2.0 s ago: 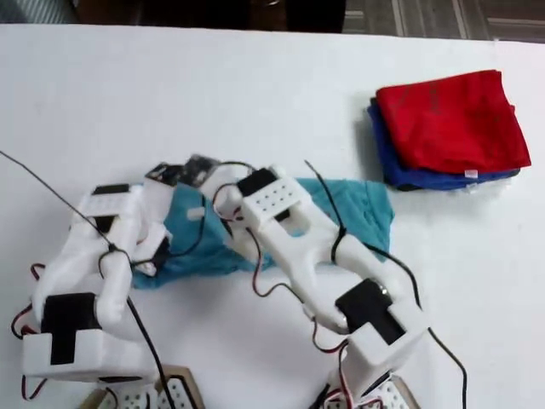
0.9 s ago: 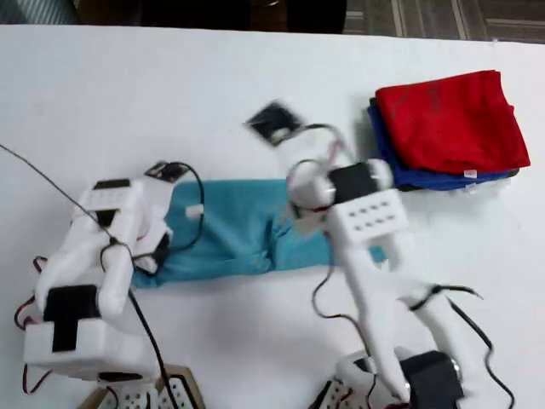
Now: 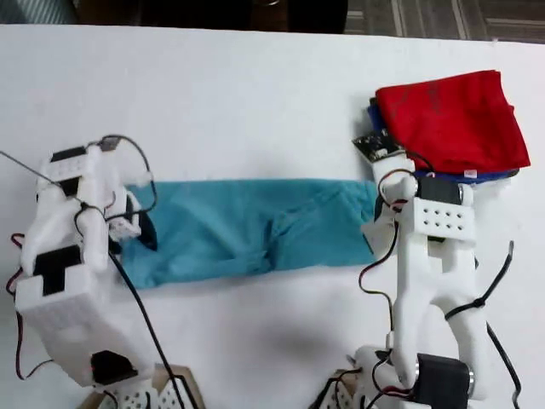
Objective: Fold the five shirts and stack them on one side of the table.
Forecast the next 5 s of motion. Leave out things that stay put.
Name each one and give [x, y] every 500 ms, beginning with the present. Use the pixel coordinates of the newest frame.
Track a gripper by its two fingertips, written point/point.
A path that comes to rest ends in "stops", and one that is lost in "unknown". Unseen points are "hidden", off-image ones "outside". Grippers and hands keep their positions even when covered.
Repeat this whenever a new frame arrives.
teal shirt: [255, 228] [224, 230] [193, 232] [162, 234] [191, 233] [213, 231] [225, 229] [230, 229] stops
left gripper: [155, 249]/[116, 251] [118, 249]/[89, 251] [81, 250]/[62, 251] [43, 251]/[35, 251] [131, 237]/[123, 234] [205, 228]/[196, 223] [256, 225]/[248, 220] [268, 207]/[247, 199] [236, 211]/[218, 204] [230, 216]/[220, 212] [247, 208]/[239, 203]
right gripper: [384, 255]/[387, 230] [387, 261]/[392, 240] [389, 268]/[396, 249] [392, 274]/[400, 259] [403, 293]/[412, 285] [410, 304]/[420, 301] stops

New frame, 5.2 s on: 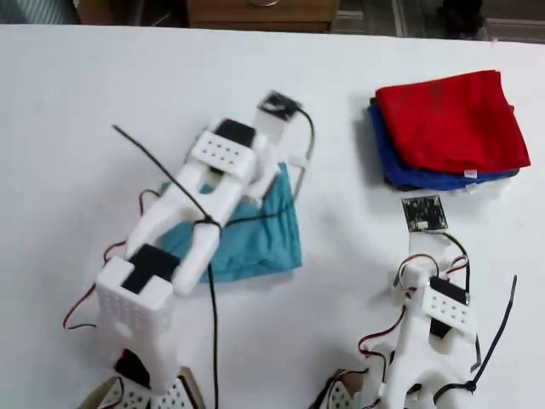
teal shirt: [231, 228] [229, 231] [228, 233] [227, 233] [227, 233] [227, 233] [228, 233] [237, 222] [284, 169] [367, 117] [406, 108]
left gripper: [255, 204]/[247, 199] [263, 264]/[256, 258] [226, 249]/[217, 242] [178, 239]/[167, 233] [138, 256]/[122, 252] [106, 269]/[87, 266] [108, 266]/[88, 264] stops
right gripper: [410, 304]/[420, 301] [410, 304]/[420, 301] [410, 304]/[420, 301] [377, 281]/[393, 272] [320, 241]/[347, 225] [272, 213]/[306, 190] [262, 226]/[285, 204] [275, 215]/[284, 206] [316, 159]/[325, 151] [393, 126]/[401, 119] [437, 121]/[445, 114]

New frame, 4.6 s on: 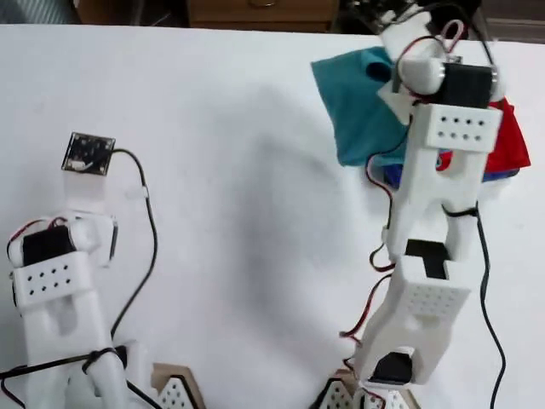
teal shirt: [386, 107] [411, 109] [435, 111] [447, 108] [454, 105] [451, 109] [445, 114] stops
right gripper: [410, 121]/[418, 113] [444, 121]/[452, 114] [478, 122]/[485, 114] [494, 116]/[502, 109] [503, 111]/[511, 105] [496, 116]/[506, 110] [481, 125]/[497, 122] [488, 104]/[509, 107] [454, 101]/[482, 105] [484, 108]/[507, 114] [478, 128]/[497, 129]

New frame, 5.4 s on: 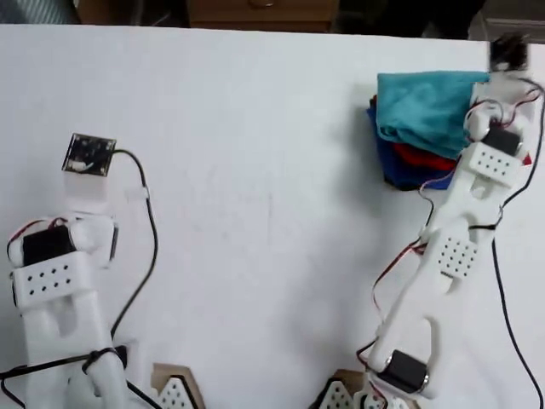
teal shirt: [445, 118] [445, 117] [445, 117] [445, 118] [451, 112] [459, 107] [461, 108] stops
right gripper: [484, 124]/[502, 126] [489, 133]/[505, 131] [492, 146]/[505, 142] [492, 158]/[503, 153] [507, 153]/[516, 148] [526, 147]/[535, 141] [526, 141]/[537, 134] [480, 120]/[493, 115] [400, 134]/[410, 123] [395, 138]/[405, 125] [388, 147]/[399, 132]

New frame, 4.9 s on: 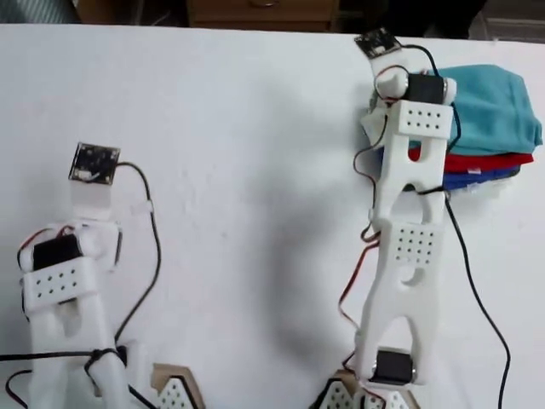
teal shirt: [462, 111] [466, 113] [473, 113] [471, 117] [463, 123] [460, 124] [458, 124] stops
right gripper: [382, 147]/[394, 130] [410, 150]/[418, 140] [430, 144]/[439, 134] [432, 152]/[440, 142] [426, 158]/[436, 145] [416, 134]/[432, 123] [414, 114]/[437, 111] [421, 119]/[443, 118] [434, 128]/[451, 124] [446, 137]/[459, 131] [454, 143]/[465, 135]

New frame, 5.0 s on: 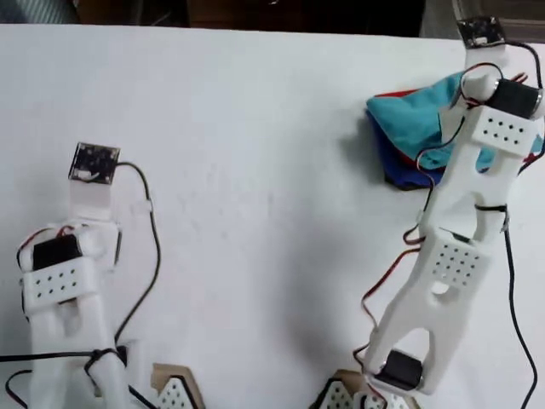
left gripper: [114, 267]/[94, 264] [115, 268]/[95, 265] [101, 257]/[74, 253] [117, 286]/[82, 277] [134, 308]/[93, 298] [154, 303]/[115, 303] [167, 310]/[134, 306] [162, 320]/[139, 317] stops
right gripper: [454, 143]/[465, 135] [438, 163]/[450, 149] [464, 148]/[481, 139] [405, 230]/[417, 217] [357, 299]/[365, 284] [352, 313]/[363, 300] stops

